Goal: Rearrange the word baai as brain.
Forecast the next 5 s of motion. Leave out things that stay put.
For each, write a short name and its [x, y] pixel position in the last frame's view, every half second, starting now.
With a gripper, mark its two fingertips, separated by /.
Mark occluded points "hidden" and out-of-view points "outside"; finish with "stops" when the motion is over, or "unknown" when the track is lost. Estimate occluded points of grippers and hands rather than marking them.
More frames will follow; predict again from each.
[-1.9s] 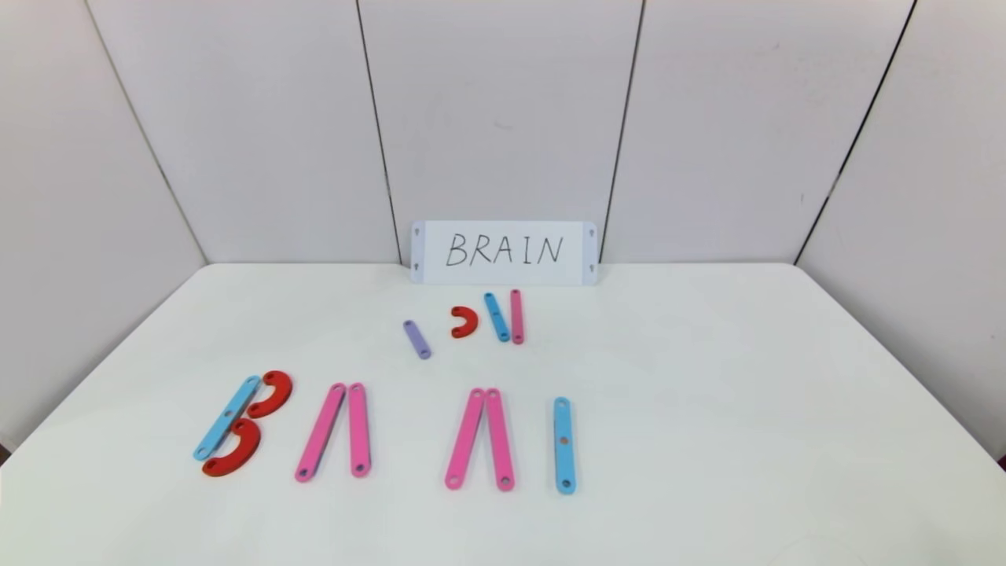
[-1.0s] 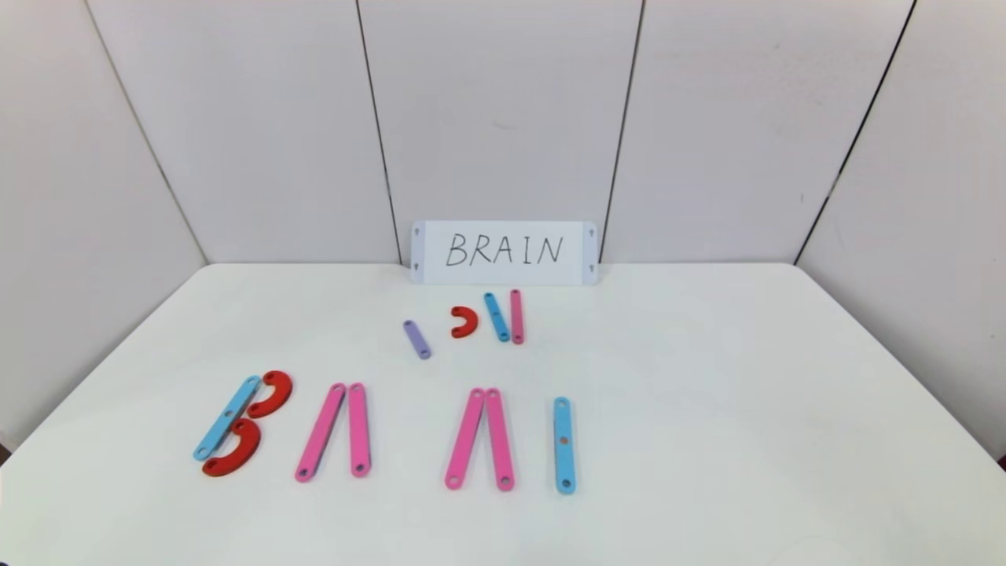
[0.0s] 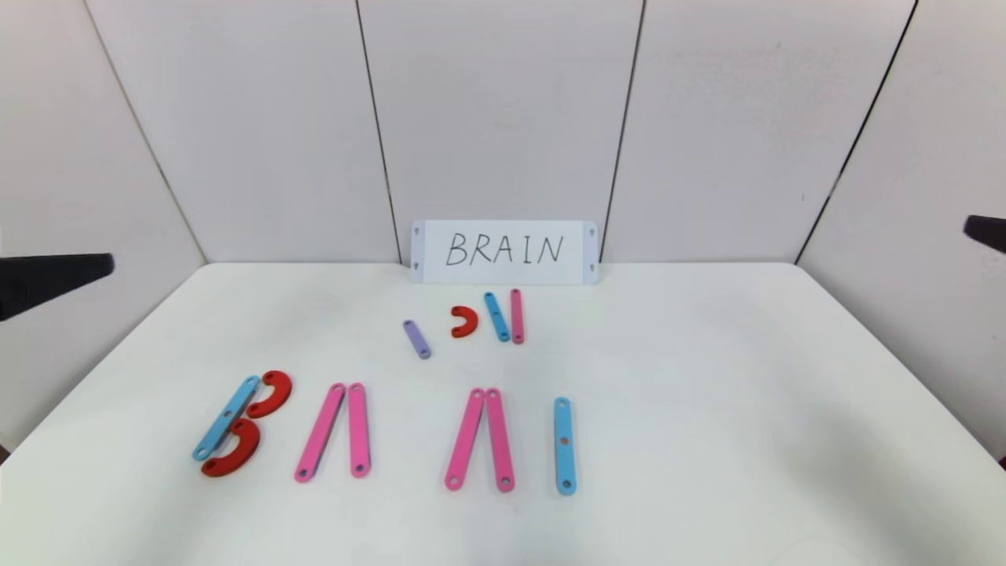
long pink strip: [319, 432] [319, 432] [319, 432] [319, 432] [319, 432] [319, 432] [319, 432] [319, 432] [315, 431] [307, 409] [303, 352]
robot's left gripper: outside/[96, 265] [150, 304]/[240, 323] [198, 370]/[277, 392] [238, 397]/[310, 417] [266, 415]/[334, 434] [271, 423]/[339, 439] [269, 420]/[337, 435] [277, 422]/[339, 435] [301, 427]/[317, 430] [308, 412]/[318, 414] [306, 341]/[316, 342]
robot's right gripper: outside [821, 255]/[894, 244] [735, 270]/[795, 261] [710, 295]/[768, 285] [711, 300]/[769, 290] [712, 302]/[770, 292] [713, 303]/[770, 293] [712, 304]/[770, 294] [713, 307]/[770, 297] stops

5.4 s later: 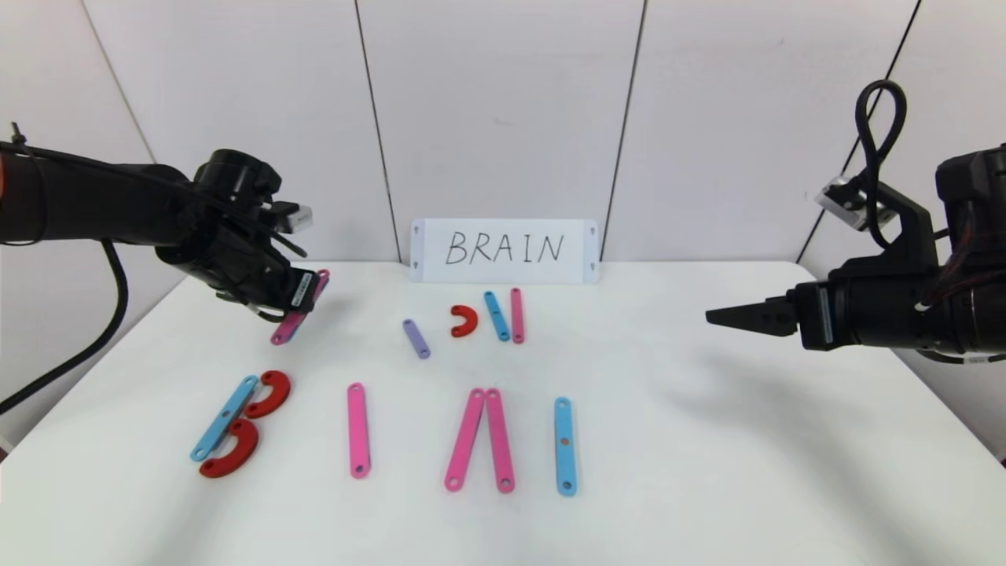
long pink strip: [300, 307] [314, 314] [323, 322] [325, 325] [321, 327] [311, 329] stops
robot's left gripper: [297, 305]/[306, 307] [317, 312]/[325, 313] [322, 321]/[330, 322] [324, 325]/[331, 326] [314, 322]/[341, 328] [304, 321]/[354, 330] [297, 316]/[350, 323] [270, 328]/[339, 323] [286, 376]/[368, 362] [306, 401]/[384, 387] [308, 411]/[385, 398]

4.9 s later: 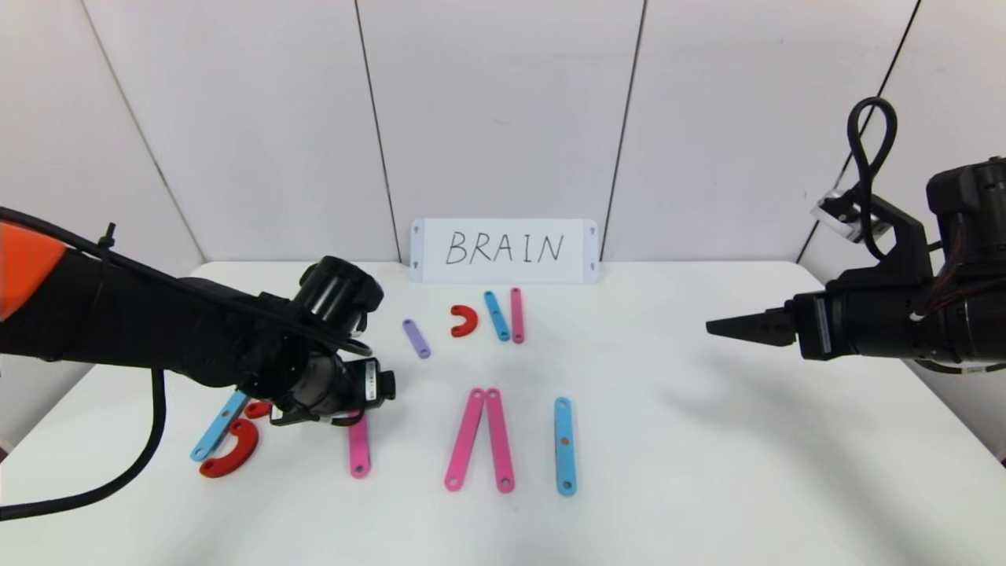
long pink strip: [358, 429] [358, 429] [358, 429] [357, 430] [355, 427] [367, 388] [407, 332] [468, 290] [530, 290] [545, 309] [559, 327]
robot's left gripper: [309, 408]/[386, 395] [311, 422]/[387, 409] [312, 426]/[388, 413] [335, 425]/[367, 420] [347, 420]/[359, 419] [357, 380]/[368, 378] [394, 309]/[405, 309] [471, 274]/[481, 275] [532, 283]/[540, 284] [563, 307]/[571, 309] [566, 330]/[574, 332]
robot's right gripper: [720, 323]/[776, 314] [720, 324]/[776, 316] [720, 325]/[776, 317] [720, 325]/[776, 317] [723, 322]/[777, 314] [753, 293]/[801, 293] [761, 289]/[809, 293] [763, 288]/[811, 292] stops

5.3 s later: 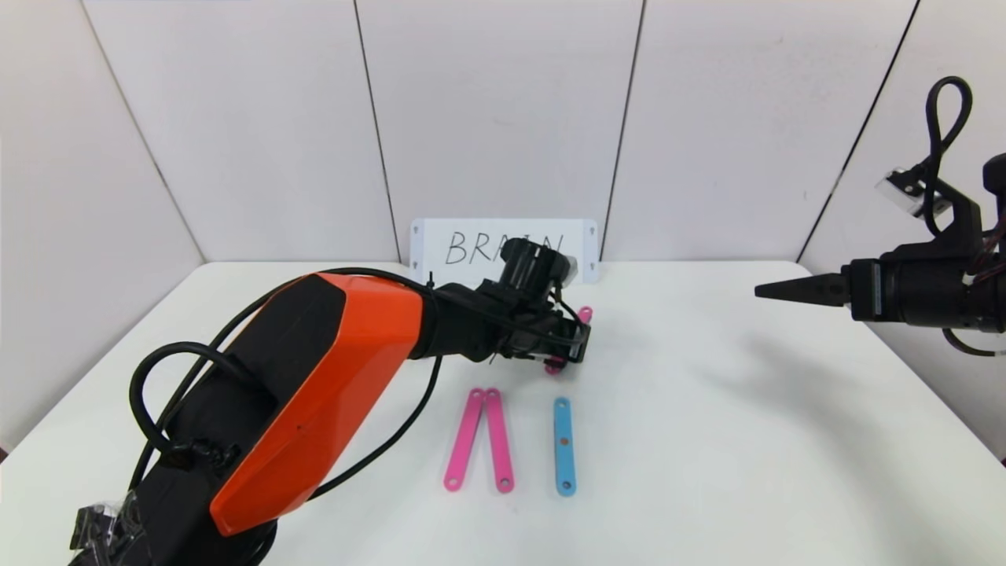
robot's left gripper: [567, 334]/[575, 337] [553, 328]/[592, 340] [532, 303]/[587, 318] [473, 262]/[530, 270] [381, 252]/[438, 257] [303, 279]/[362, 282] [279, 304]/[339, 306] [279, 322]/[338, 323] [296, 329]/[327, 329] [308, 330]/[316, 330] [306, 321]/[315, 321]

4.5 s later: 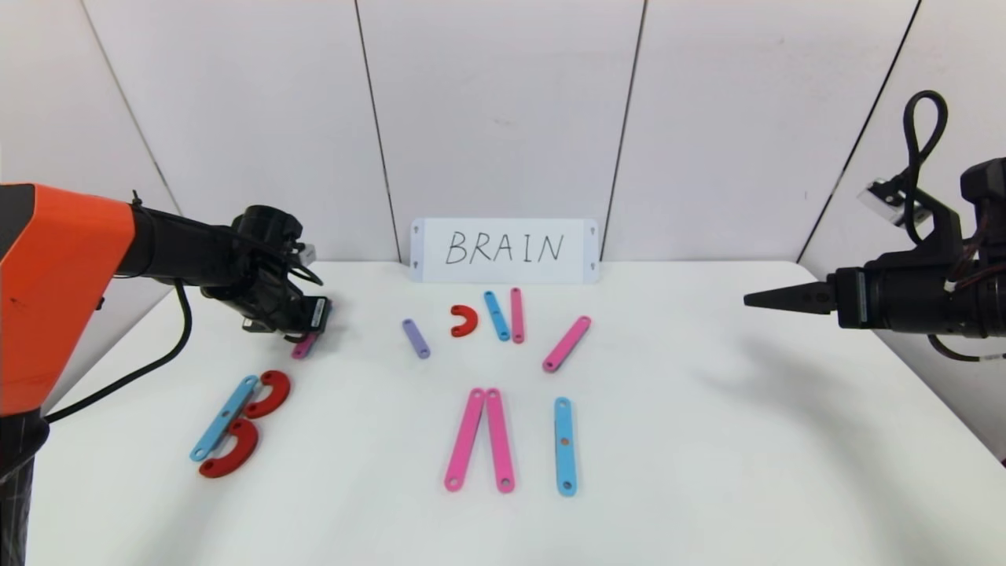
long pink strip: [313, 329] [311, 320] [307, 345] [315, 396] [317, 418] [317, 431] stops
robot's left gripper: [308, 330]/[316, 330] [306, 322]/[315, 322] [300, 342]/[311, 341] [310, 401]/[321, 401] [313, 423]/[324, 423] [304, 429]/[330, 430] [288, 405]/[360, 406] [319, 329]/[390, 329] [380, 293]/[446, 298] [411, 301]/[472, 304] [425, 305]/[483, 306]

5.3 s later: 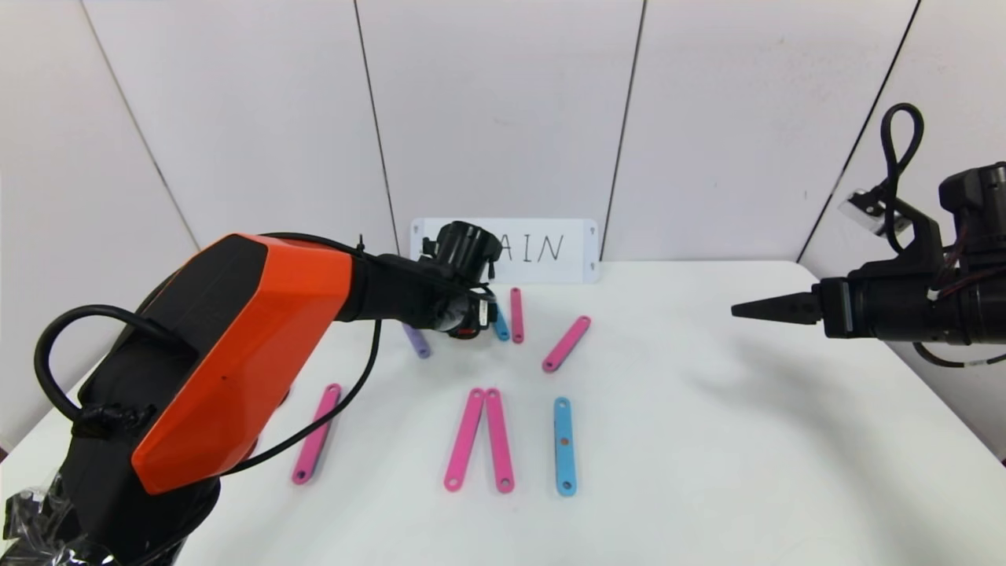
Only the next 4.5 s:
red curved piece: [465, 321] [465, 321] [465, 321] hidden hidden hidden [422, 324] [395, 351] [369, 379] [355, 393]
robot's left gripper: [426, 310]/[483, 312] [430, 313]/[482, 314] [452, 317]/[465, 318] [454, 318]/[463, 318] [454, 308]/[463, 308] [452, 300]/[461, 301] [423, 315]/[432, 316] [387, 349]/[398, 349] [368, 374]/[379, 374] [364, 385]/[375, 384]

